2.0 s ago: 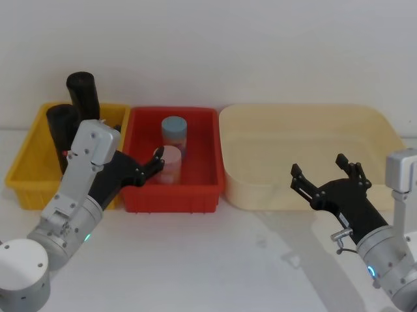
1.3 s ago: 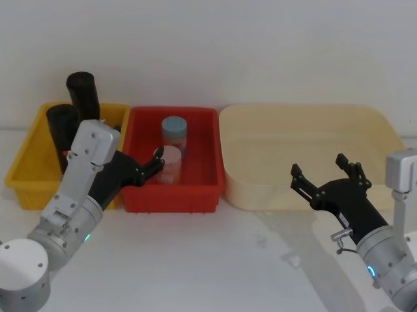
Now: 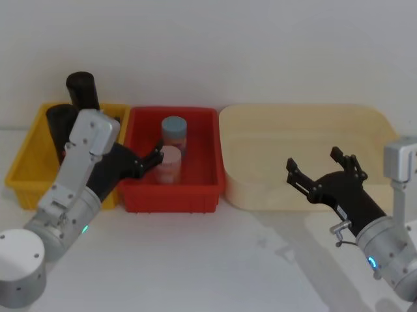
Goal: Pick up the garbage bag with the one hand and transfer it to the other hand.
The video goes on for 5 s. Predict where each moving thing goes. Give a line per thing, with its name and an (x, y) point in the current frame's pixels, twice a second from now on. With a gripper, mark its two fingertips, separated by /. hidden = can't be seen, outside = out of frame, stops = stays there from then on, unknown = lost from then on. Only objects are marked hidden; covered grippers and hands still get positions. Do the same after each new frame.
robot's left gripper: (121, 117)/(162, 140) (90, 93)/(135, 117) (44, 100)/(91, 118) (32, 111)/(77, 122) (42, 113)/(83, 122) (40, 112)/(81, 120) (42, 110)/(82, 119) (50, 111)/(75, 116) (54, 112)/(71, 116) stops
robot's right gripper: (289, 162)/(331, 150) (273, 135)/(312, 120) (250, 125)/(285, 110) (230, 130)/(264, 112) (223, 132)/(256, 114) (223, 135)/(255, 116) (220, 136)/(252, 117) (212, 137)/(243, 117) (186, 143)/(214, 123) (162, 150)/(188, 129) (160, 153)/(184, 130)

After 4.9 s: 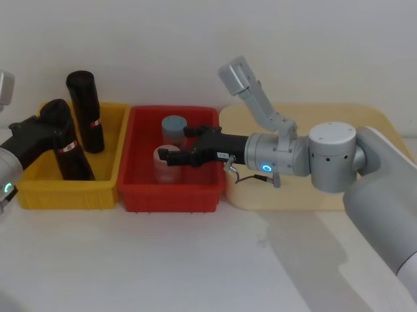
black garbage bag roll: (66, 142) (66, 142) (66, 142) (66, 142) (66, 142) (66, 142) (72, 119) (79, 90) (87, 61) (137, 41) (206, 48)
pink-lidded jar: (167, 166) (167, 166) (167, 166) (167, 166) (167, 166) (167, 165) (173, 149) (180, 128) (188, 108) (234, 91) (298, 93)
robot's left gripper: (55, 112)/(70, 115) (55, 112)/(70, 115) (55, 112)/(70, 115) (55, 112)/(70, 115) (55, 112)/(70, 115) (55, 112)/(69, 115) (55, 112)/(70, 115) (54, 95)/(69, 98) (63, 31)/(80, 35) (126, 1)/(141, 5) (199, 13)/(213, 17)
robot's right gripper: (159, 153)/(184, 131) (161, 156)/(184, 133) (158, 162)/(180, 138) (154, 164)/(177, 141) (153, 166)/(176, 143) (155, 166)/(173, 147) (156, 164)/(171, 149) (156, 152)/(171, 136) (172, 105)/(188, 88) (222, 83)/(241, 67) (290, 85)/(312, 72)

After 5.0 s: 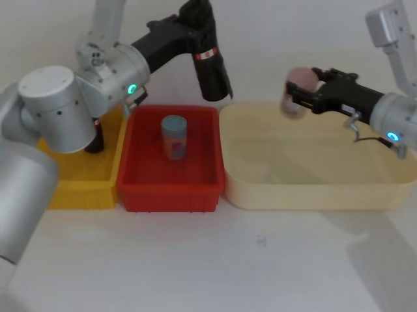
black garbage bag roll: (206, 48) (228, 53) (235, 53) stops
pink-lidded jar: (298, 93) (334, 153) (345, 151) stops
robot's left gripper: (199, 13)/(213, 17) (222, 16)/(236, 21) (230, 18)/(243, 22) (232, 18)/(245, 22) stops
robot's right gripper: (290, 85)/(312, 72) (334, 98)/(365, 84) (337, 102)/(373, 84) (301, 100)/(334, 78) (249, 96)/(278, 70) (232, 93)/(262, 67) (226, 88)/(256, 62) (218, 82)/(248, 57) (215, 78)/(241, 57) (219, 73)/(235, 60) (218, 74)/(235, 60)

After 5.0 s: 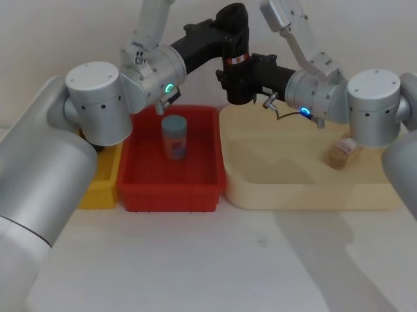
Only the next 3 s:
black garbage bag roll: (236, 54) (238, 53) (268, 46) (313, 45) (330, 107) (341, 147) (341, 149)
pink-lidded jar: (344, 150) (344, 150) (345, 150) (345, 150) (351, 155) (356, 162) (358, 167)
robot's left gripper: (232, 18)/(247, 23) (223, 15)/(257, 26) stops
robot's right gripper: (218, 74)/(235, 60) (221, 72)/(238, 59) (253, 64)/(271, 53) (294, 62)/(313, 53) (301, 64)/(333, 50) (303, 64)/(339, 50) unknown

